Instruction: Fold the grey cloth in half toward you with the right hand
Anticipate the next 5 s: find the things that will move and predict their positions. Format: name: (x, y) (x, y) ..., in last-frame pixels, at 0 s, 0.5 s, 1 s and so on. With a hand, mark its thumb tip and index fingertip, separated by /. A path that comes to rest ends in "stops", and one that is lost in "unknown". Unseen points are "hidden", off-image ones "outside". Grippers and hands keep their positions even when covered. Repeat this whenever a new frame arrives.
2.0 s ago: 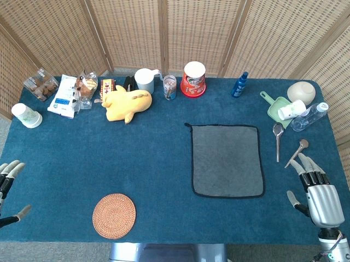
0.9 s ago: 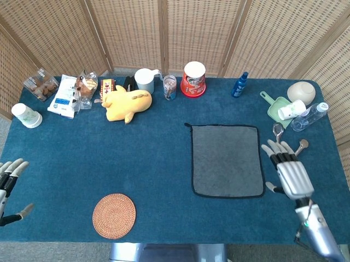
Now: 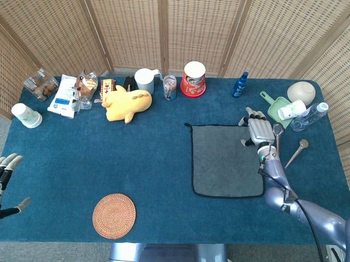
grey and blue cloth: (226, 161) (226, 161) (226, 161) (226, 161) (226, 161) (226, 162) (226, 162) (226, 163) (227, 166) (227, 171) (227, 174)
right robot hand: (242, 141)/(240, 125) (243, 134)/(241, 120) (238, 133)/(236, 122) (235, 131)/(234, 124) (233, 131)/(231, 129) (234, 132)/(232, 130) (235, 132)/(234, 130) (236, 136)/(233, 134) (240, 148)/(237, 146) (246, 160)/(243, 158) (247, 172)/(244, 169)

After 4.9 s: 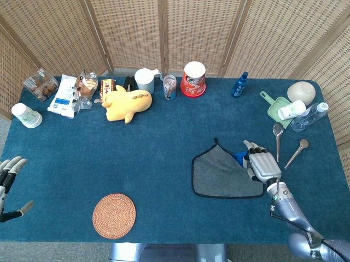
right robot hand: (248, 170)/(245, 168) (243, 178)/(240, 176) (243, 184)/(240, 182) (244, 190)/(239, 183) (245, 191)/(233, 163) (238, 167)/(233, 152) (223, 159)/(221, 145) (218, 163)/(212, 151) (216, 165)/(211, 160) (213, 168)/(210, 168) (208, 178)/(205, 177)

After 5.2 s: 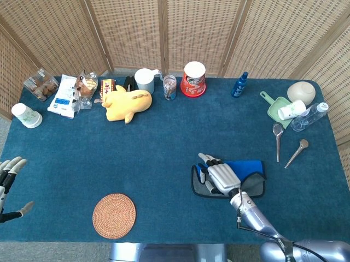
right robot hand: (206, 182)/(203, 182) (207, 193)/(194, 166) (214, 186)/(202, 163) (215, 195)/(208, 183) (216, 199)/(209, 187) (219, 198)/(213, 188) (220, 199)/(216, 190) (229, 186)/(225, 176) (244, 176)/(244, 170) (246, 179)/(253, 177) (247, 187)/(255, 186)

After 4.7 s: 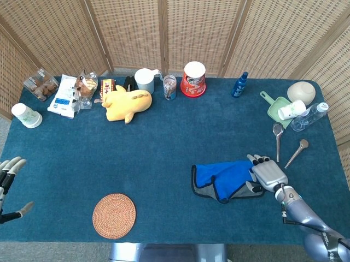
right robot hand: (247, 182)/(255, 181) (247, 191)/(255, 189) (244, 182)/(249, 177) (245, 188)/(246, 180) (226, 188)/(229, 181) (217, 192)/(219, 186) (210, 195)/(212, 188) (210, 193)/(212, 185) (207, 198)/(210, 187) (205, 192)/(207, 181) (203, 198)/(206, 187)

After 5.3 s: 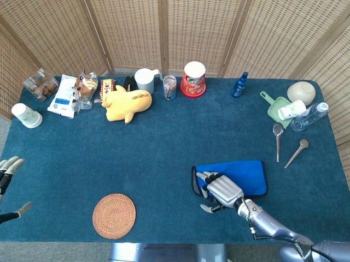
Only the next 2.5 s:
right robot hand: (201, 205)/(206, 197) (198, 204)/(194, 186) (213, 184)/(206, 159) (256, 162)/(250, 150) (287, 170)/(286, 153) (293, 180)/(296, 151)

